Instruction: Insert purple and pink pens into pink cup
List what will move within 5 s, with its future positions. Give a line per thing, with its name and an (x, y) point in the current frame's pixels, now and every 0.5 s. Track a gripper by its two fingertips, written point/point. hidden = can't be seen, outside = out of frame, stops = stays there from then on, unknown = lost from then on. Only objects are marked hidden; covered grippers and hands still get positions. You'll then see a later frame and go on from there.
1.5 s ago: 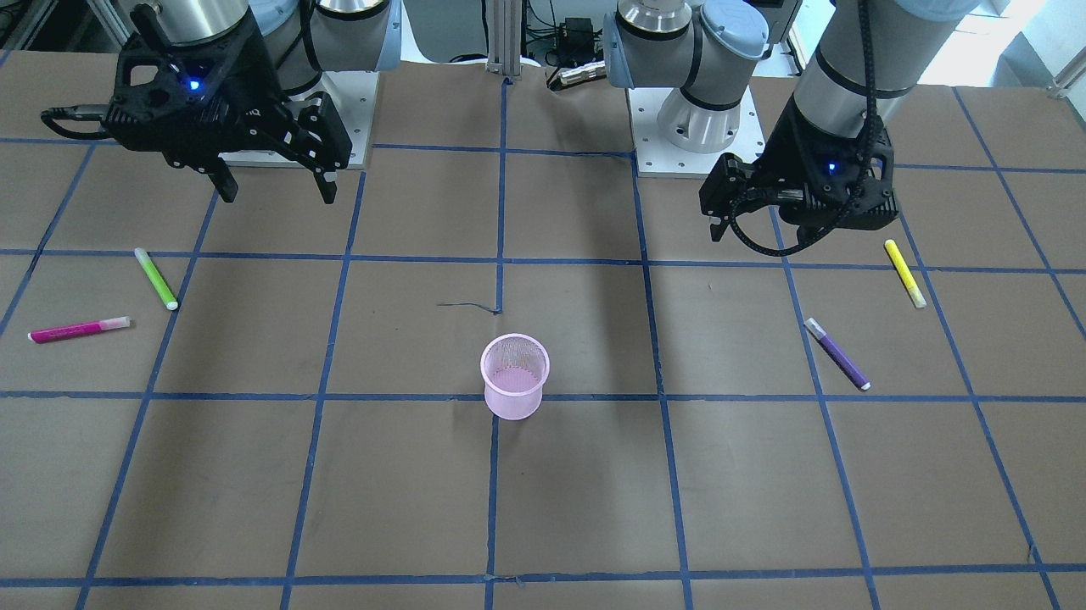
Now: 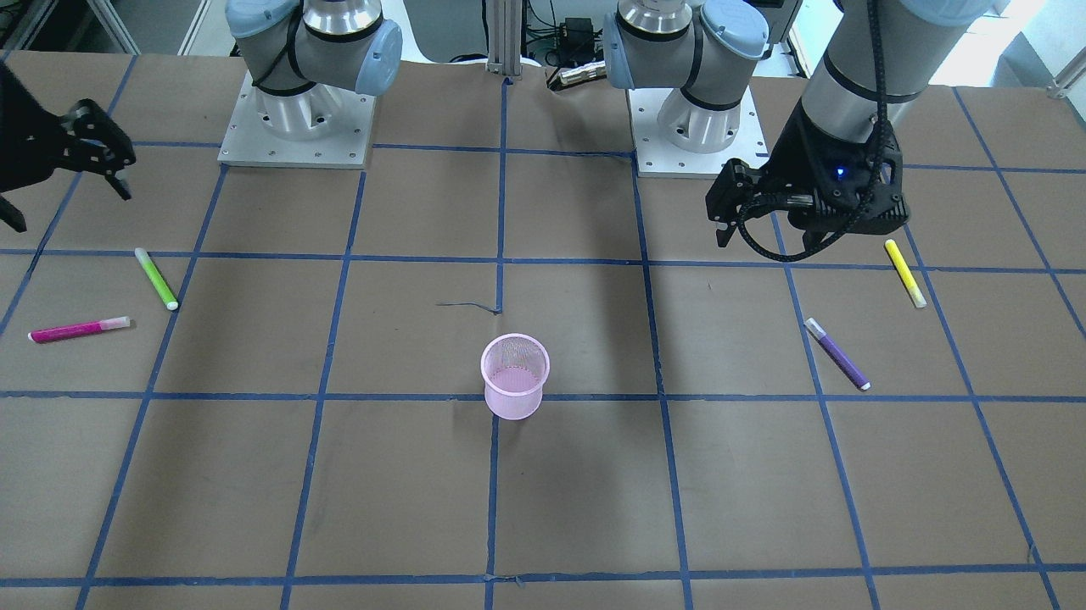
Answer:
pink pen: (80, 329) (80, 329) (80, 329) (80, 329) (80, 329) (80, 329) (79, 328) (78, 324) (124, 316) (176, 308) (237, 302)
robot's left gripper: (800, 248)/(722, 243) (801, 248)/(723, 244) (803, 246)/(724, 241) (804, 246)/(726, 242) (813, 247)/(734, 244) (865, 274)/(792, 279) (936, 307)/(876, 324) (924, 338)/(874, 359) (910, 354)/(867, 376) (895, 362)/(854, 386) (882, 367)/(844, 391)
robot's right gripper: (120, 197)/(23, 226) (10, 222)/outside outside (19, 315)/outside (38, 312)/(24, 365) (56, 305)/(52, 354) (62, 320)/(60, 347) (57, 327)/(56, 338) (34, 305)/(31, 316) (76, 275)/(71, 289) (212, 292)/(206, 306)

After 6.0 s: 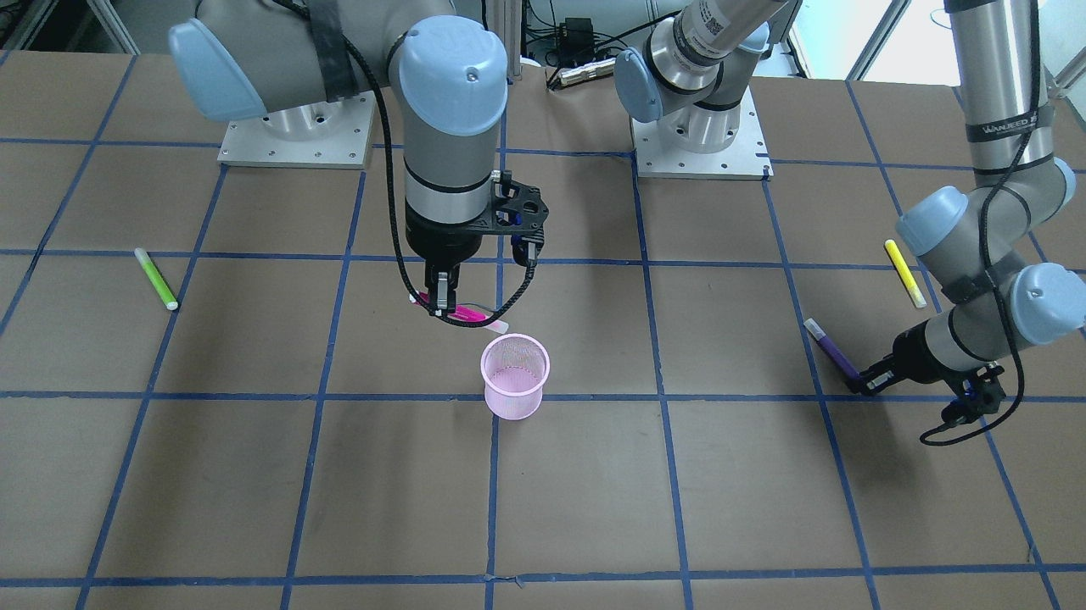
pink pen: (460, 313) (476, 343) (493, 357) (511, 361) stops
purple pen: (837, 354) (861, 358) (873, 356) (878, 352) (833, 363) (769, 381) (687, 375) (599, 362) (559, 359) (548, 362) (538, 365)
robot's left gripper: (864, 378)/(847, 390) (880, 387)/(873, 392) (920, 389)/(912, 394) (914, 386)/(905, 391) (922, 387)/(912, 392) (822, 413)/(810, 417) (681, 415)/(668, 419) (587, 390)/(574, 393) (560, 390)/(547, 392) (553, 395)/(540, 398) (550, 395)/(537, 398)
robot's right gripper: (439, 301)/(439, 313) (458, 333)/(456, 345) (472, 344)/(470, 355) (477, 338)/(472, 366) (441, 306)/(418, 364) (307, 237)/(243, 290) (281, 185)/(191, 222) (314, 198)/(213, 220) (319, 204)/(219, 208) (330, 203)/(233, 205) (330, 204)/(234, 206)

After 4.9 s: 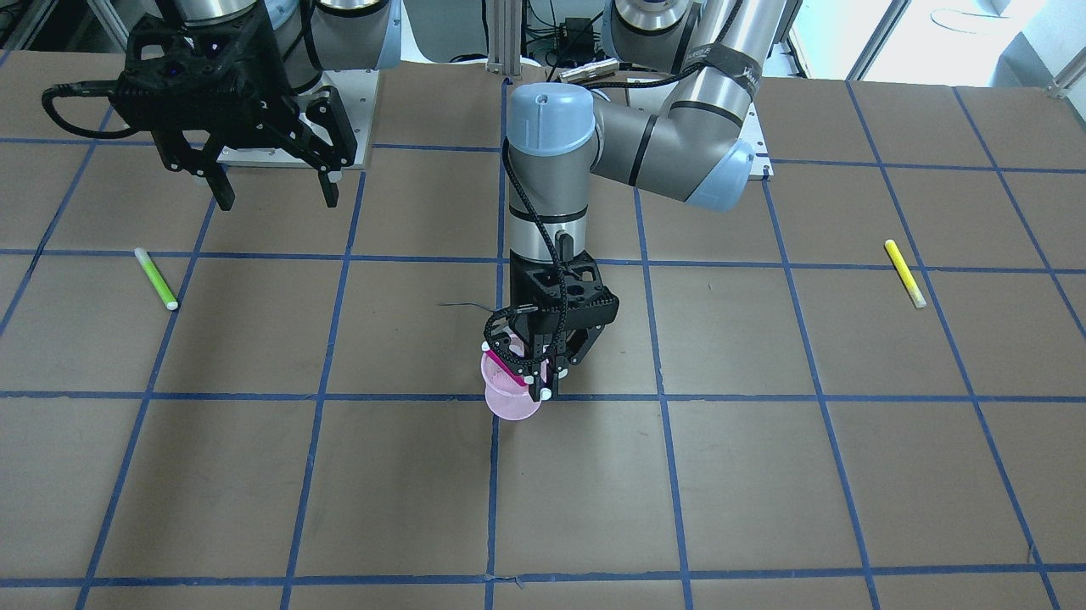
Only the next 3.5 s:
purple pen: (540, 364) (532, 368) (525, 372) stops
robot's left gripper: (550, 396)/(537, 398) (549, 394)/(537, 396) (556, 392)/(527, 397) (574, 384)/(511, 395) (622, 383)/(549, 391) (701, 338)/(627, 341) (788, 283)/(711, 285) (795, 223)/(718, 225)

